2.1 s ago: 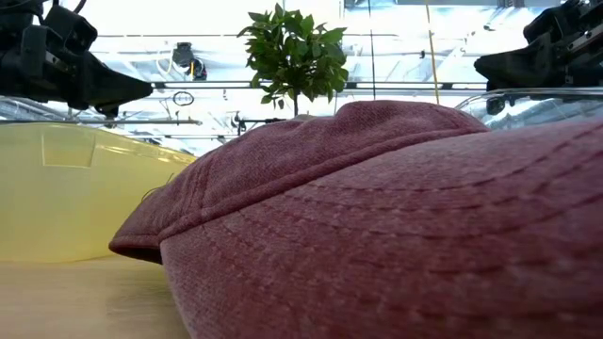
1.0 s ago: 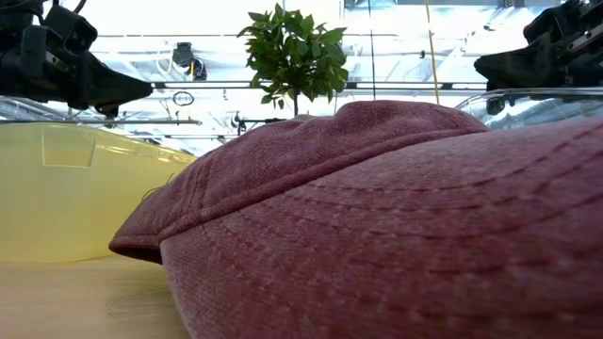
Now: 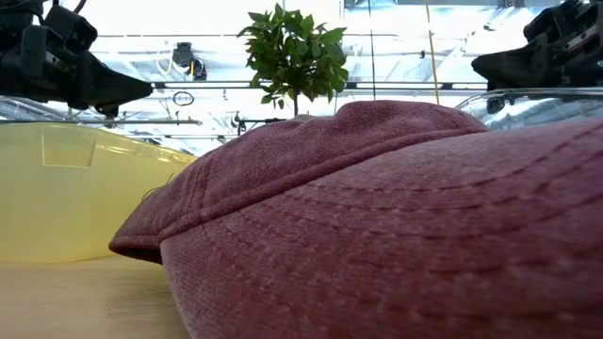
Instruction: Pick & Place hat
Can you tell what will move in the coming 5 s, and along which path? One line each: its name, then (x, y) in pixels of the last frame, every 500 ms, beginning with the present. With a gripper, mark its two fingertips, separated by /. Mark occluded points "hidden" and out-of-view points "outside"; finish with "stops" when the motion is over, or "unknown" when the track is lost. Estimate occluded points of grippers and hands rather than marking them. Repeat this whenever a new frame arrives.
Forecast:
tan baseball cap: (306, 165) (306, 165) (306, 165) (306, 165) (306, 165) (306, 165) (306, 165) (306, 165) (306, 165) (312, 90) (365, 45)
robot's left gripper: (155, 90)/(154, 89) (155, 90)/(154, 89) (153, 85)/(152, 84) (151, 30)/(150, 27) outside outside (341, 75)/(334, 50) (322, 152)/(312, 137) (319, 155)/(314, 150) (315, 89)/(315, 88) outside

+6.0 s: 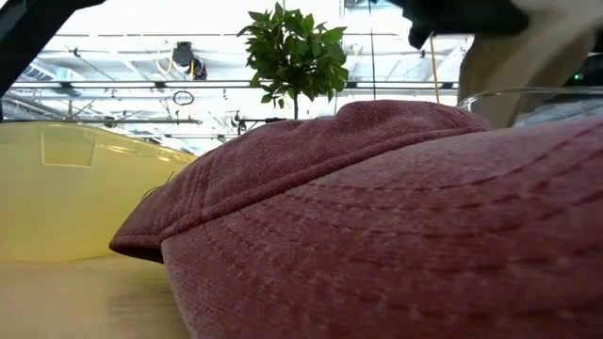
tan baseball cap: (526, 61) (518, 107) (508, 123) (504, 130) (503, 131) stops
robot's left gripper: (521, 25)/(522, 25) (487, 89)/(488, 89) (486, 134)/(486, 134) (488, 138)/(496, 137) (477, 97)/(497, 91) outside outside (230, 70)/(230, 70) (215, 136)/(215, 136) (205, 144)/(206, 144) (214, 175)/(214, 177)
robot's right gripper: (462, 100)/(462, 100) (465, 84)/(465, 84) (465, 74)/(465, 74) (466, 70)/(466, 70) (466, 70)/(466, 70) (466, 73)/(466, 73) (470, 66)/(470, 66) (468, 72)/(468, 72) stops

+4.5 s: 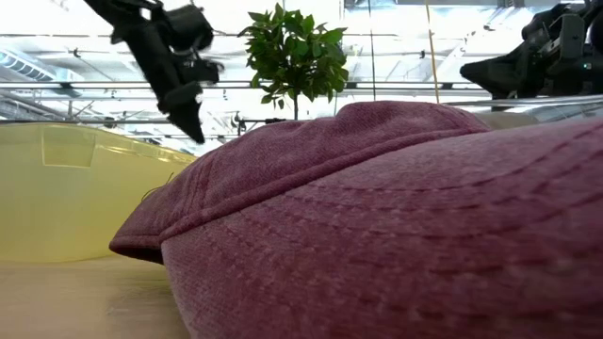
tan baseball cap: hidden hidden hidden hidden (201, 112) (220, 57) (279, 5) (400, 0) (471, 42) (476, 73) (482, 91)
robot's left gripper: (204, 148)/(205, 148) (215, 177)/(215, 179) (210, 197)/(208, 203) (209, 182)/(209, 182) (205, 109)/(205, 109) (223, 28)/(223, 28) outside outside (473, 1)/(474, 1) (459, 47)/(459, 47) (451, 82)/(452, 82)
robot's right gripper: (464, 72)/(464, 72) (464, 72)/(464, 72) (464, 72)/(464, 72) (464, 72)/(464, 72) (464, 72)/(464, 72) (464, 72)/(464, 72) (464, 72)/(464, 72) (464, 72)/(464, 72) (465, 64)/(465, 64) (466, 59)/(466, 59) (467, 52)/(467, 52)

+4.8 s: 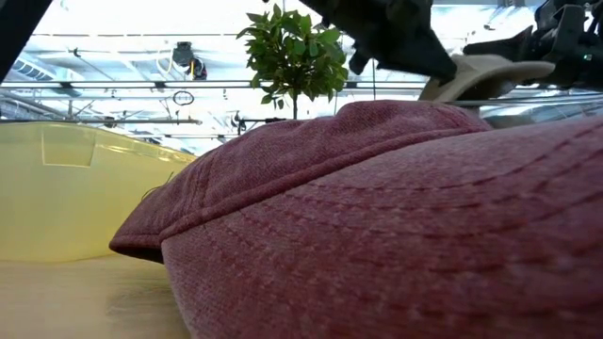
tan baseball cap: (479, 89) (488, 96) (499, 101) (504, 102) (504, 102) (504, 102) (504, 102) (507, 115) (510, 127) stops
robot's left gripper: (452, 72)/(453, 72) (450, 93)/(451, 93) (475, 52)/(486, 42) outside (188, 19)/(188, 19) (197, 47)/(197, 47) (198, 62)/(198, 62) (198, 58)/(198, 58) (198, 61)/(198, 60) (197, 64)/(198, 63) (197, 68)/(197, 67)
robot's right gripper: (467, 53)/(467, 53) (467, 52)/(467, 52) (466, 58)/(466, 58) (465, 62)/(465, 62) (469, 58)/(469, 58) (448, 26)/(448, 26) (426, 58)/(426, 58) (478, 109)/(478, 109) (487, 159)/(487, 159) (461, 115)/(461, 115) outside

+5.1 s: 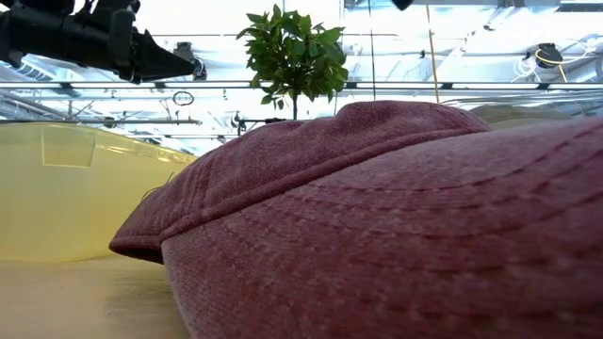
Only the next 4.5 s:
robot's left gripper: (197, 68)/(197, 67) (197, 70)/(197, 69) (197, 73)/(197, 72) (197, 71)/(197, 70) (196, 74)/(197, 72) (195, 82)/(195, 80) (199, 71)/(199, 69) (246, 43)/(246, 31) outside (335, 117)/(349, 17)
robot's right gripper: outside (313, 1)/(313, 1) outside (445, 20)/(445, 20) (473, 29)/(473, 29) (484, 44)/(484, 44) (469, 79)/(469, 79) (469, 77)/(469, 77) (469, 70)/(469, 70) (469, 72)/(469, 72)

